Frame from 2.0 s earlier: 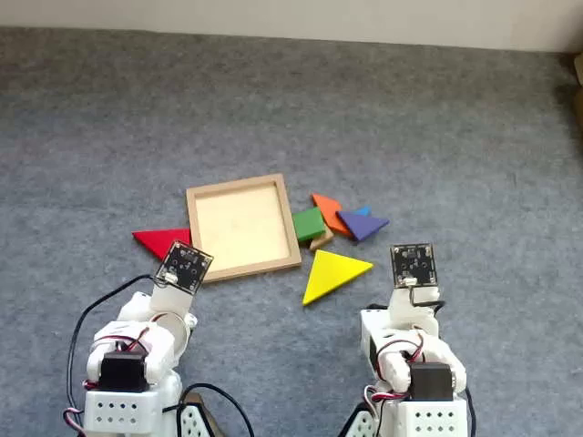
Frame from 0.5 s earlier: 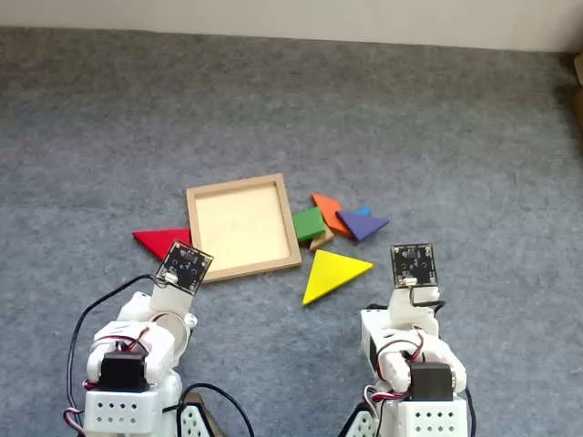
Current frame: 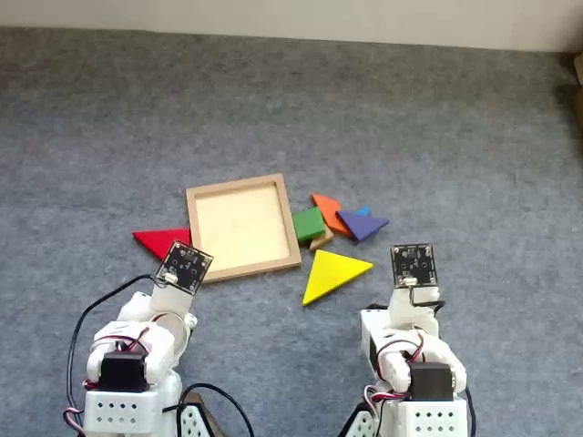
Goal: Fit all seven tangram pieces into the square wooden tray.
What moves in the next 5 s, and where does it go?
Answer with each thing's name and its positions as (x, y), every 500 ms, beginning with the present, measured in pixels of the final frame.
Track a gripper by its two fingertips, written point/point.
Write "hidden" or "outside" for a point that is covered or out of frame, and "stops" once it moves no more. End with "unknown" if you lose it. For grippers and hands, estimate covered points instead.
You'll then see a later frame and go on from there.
large yellow triangle: (332, 273) (332, 273) (332, 273) (332, 273) (332, 274) (334, 283) (336, 286) (341, 284) (349, 279) (355, 274) (355, 274)
purple triangle: (362, 225) (362, 225) (362, 225) (362, 225) hidden hidden hidden hidden hidden (375, 229) (375, 229)
right gripper: (401, 319)/(394, 319) (410, 312)/(401, 311) (402, 289)/(385, 284) (350, 281)/(317, 266) (351, 277)/(315, 256) (354, 282)/(320, 261) (357, 286)/(322, 265) (361, 281)/(321, 267) (352, 263)/(310, 261) (341, 244)/(298, 252) (350, 248)/(306, 252)

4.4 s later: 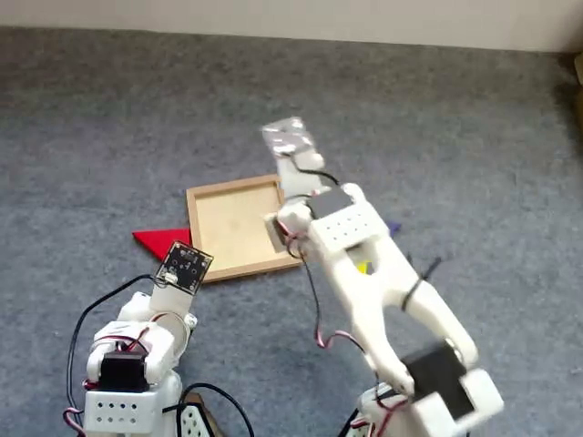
large yellow triangle: (355, 274) (355, 274) (355, 273) (356, 274) (356, 274) (356, 274) (356, 275) (357, 275) (352, 269) (316, 242) (287, 231)
right gripper: (339, 243)/(296, 252) (348, 247)/(304, 252) (357, 251)/(313, 252) (365, 260)/(322, 258) (368, 265)/(325, 260) (366, 267)/(324, 264) (365, 269)/(325, 266) (366, 268)/(330, 265) (360, 262)/(326, 261) (325, 234)/(290, 237) (296, 225)/(261, 229)

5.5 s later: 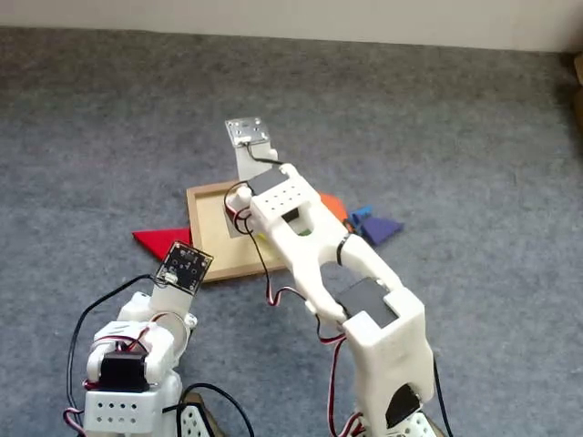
left gripper: (164, 322)/(171, 325) (164, 322)/(171, 325) (164, 322)/(171, 325) (164, 322)/(171, 325) (164, 322)/(171, 325) (164, 322)/(171, 325) (164, 322)/(171, 325) (164, 322)/(171, 325) (157, 306)/(164, 309) (148, 289)/(178, 293) (138, 273)/(198, 279)
right gripper: (285, 213)/(251, 220) (286, 215)/(251, 223) (305, 214)/(270, 219) (304, 214)/(269, 220) (303, 215)/(268, 220) (343, 252)/(313, 257) (385, 290)/(364, 291) (395, 313)/(381, 312) (396, 315)/(384, 313) (396, 317)/(385, 315) (395, 321)/(385, 319)

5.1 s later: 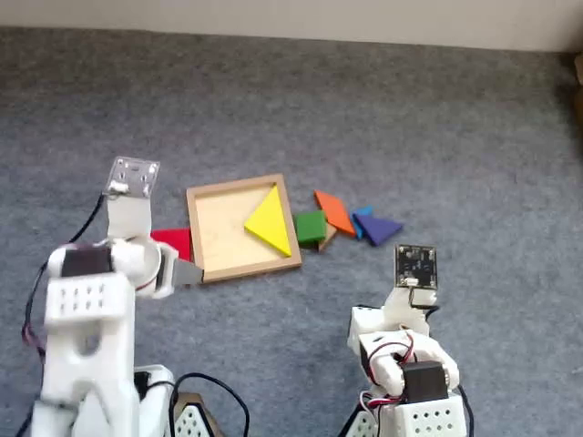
large red triangle: (170, 247) (157, 243) (144, 238) (136, 236) (136, 236) (136, 236) (136, 236) (136, 236) (140, 220) (145, 216) (146, 216)
left gripper: (137, 269)/(202, 276) (121, 255)/(185, 256) (106, 241)/(169, 237) (97, 232)/(159, 223) (98, 232)/(161, 219) (98, 232)/(163, 215) (98, 231)/(163, 214) (102, 231)/(163, 220) (119, 227)/(164, 233) (126, 219)/(172, 235) (123, 212)/(186, 213)

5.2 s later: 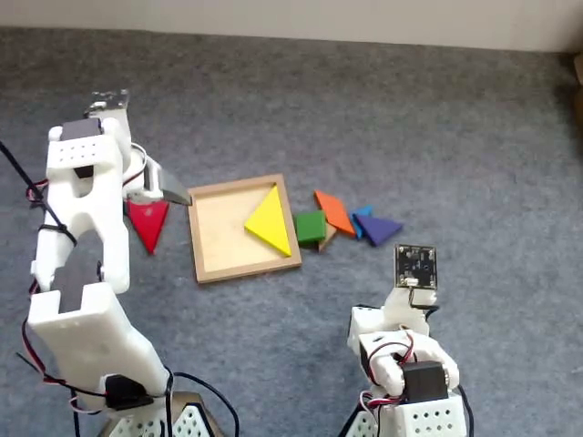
large red triangle: (146, 216) (146, 216) (146, 216) (145, 215) (143, 214) (147, 211) (161, 207) stops
left gripper: (121, 208)/(192, 202) (120, 219)/(189, 212) (122, 220)/(181, 214) (123, 218)/(182, 206) (123, 217)/(169, 210) (129, 215)/(164, 216) (146, 217)/(178, 222) (150, 197)/(180, 203) (146, 196)/(185, 197) (136, 203)/(196, 194) (133, 202)/(190, 195)

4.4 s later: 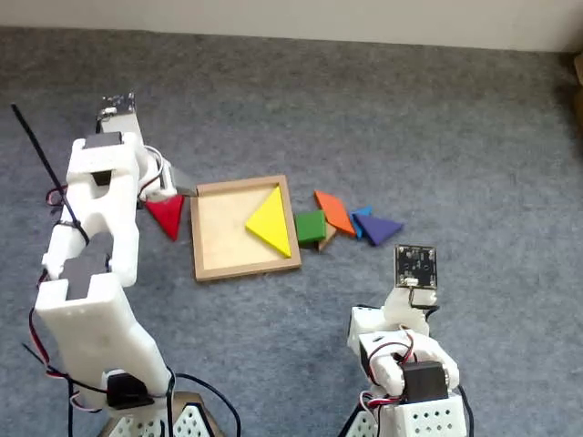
large red triangle: (164, 206) (164, 205) (163, 205) (163, 204) (163, 204) (161, 204) (161, 201) (157, 192) (152, 181) (149, 177) (149, 174)
left gripper: (137, 203)/(198, 194) (134, 202)/(191, 195) (131, 201)/(185, 196) (128, 200)/(179, 197) (138, 203)/(191, 204) (146, 207)/(200, 212) (146, 206)/(193, 205) (143, 198)/(185, 192) (132, 183)/(191, 173) (128, 183)/(190, 170) (126, 178)/(184, 161)

